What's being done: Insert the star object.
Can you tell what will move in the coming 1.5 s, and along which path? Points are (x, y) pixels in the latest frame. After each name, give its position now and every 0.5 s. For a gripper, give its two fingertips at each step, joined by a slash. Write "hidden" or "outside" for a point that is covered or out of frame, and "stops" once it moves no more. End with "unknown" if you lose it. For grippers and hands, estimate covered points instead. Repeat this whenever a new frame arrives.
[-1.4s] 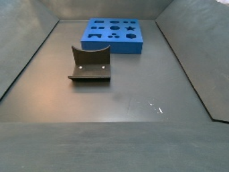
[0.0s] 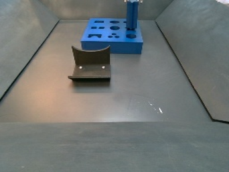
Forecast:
blue star-shaped peg: (132, 15) (131, 16) (131, 17) (131, 20)
robot gripper: (127, 3)/(138, 4) (127, 4)/(137, 5) (128, 4)/(137, 7) (129, 7)/(136, 12)

